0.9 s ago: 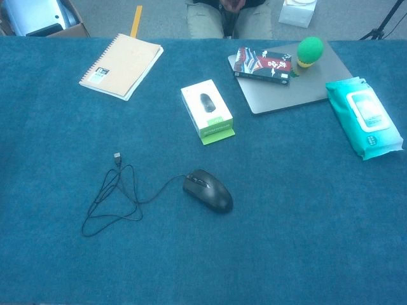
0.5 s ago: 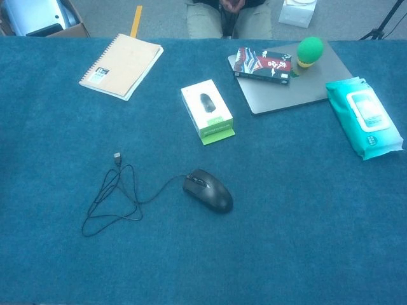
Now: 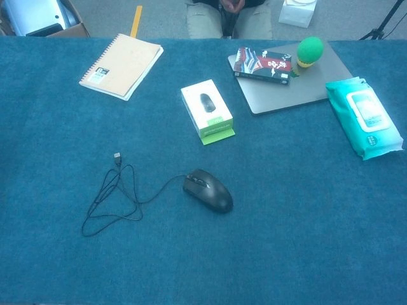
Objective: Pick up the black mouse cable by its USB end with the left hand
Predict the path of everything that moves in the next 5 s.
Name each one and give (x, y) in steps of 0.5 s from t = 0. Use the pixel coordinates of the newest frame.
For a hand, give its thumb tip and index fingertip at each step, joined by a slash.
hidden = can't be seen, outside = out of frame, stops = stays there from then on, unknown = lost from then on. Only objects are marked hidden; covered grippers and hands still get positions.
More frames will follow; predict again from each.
left robot hand: outside (0, 154)/(10, 114) (41, 160)/(65, 124) (72, 157)/(93, 136) (88, 161)/(108, 149) (102, 161)/(121, 153) (105, 163)/(122, 157) (108, 164)/(126, 158) (109, 165)/(126, 158) (108, 165)/(122, 159) (107, 165)/(118, 161)
human hand on the left: (233, 4)/(233, 11) (233, 5)/(234, 13) (235, 4)/(235, 12) (254, 3)/(255, 10) outside outside outside (237, 6)/(237, 15) stops
human hand on the right: (238, 4)/(236, 11) (239, 5)/(237, 13) (240, 4)/(238, 12) (259, 3)/(258, 10) outside outside outside (242, 6)/(241, 15) stops

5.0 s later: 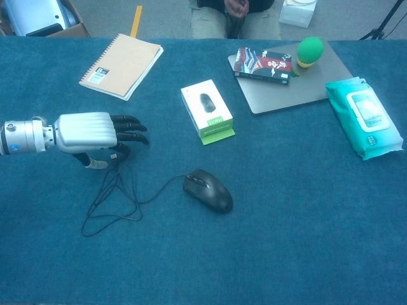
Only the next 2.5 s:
black USB mouse cable: (119, 196) (118, 197) (118, 197) (123, 191) (129, 185) (134, 180)
left robot hand: (107, 165)/(118, 161) (108, 166)/(114, 163) (108, 167)/(114, 163) (117, 154)/(121, 149) (129, 139)/(133, 131) (139, 128)/(143, 119)

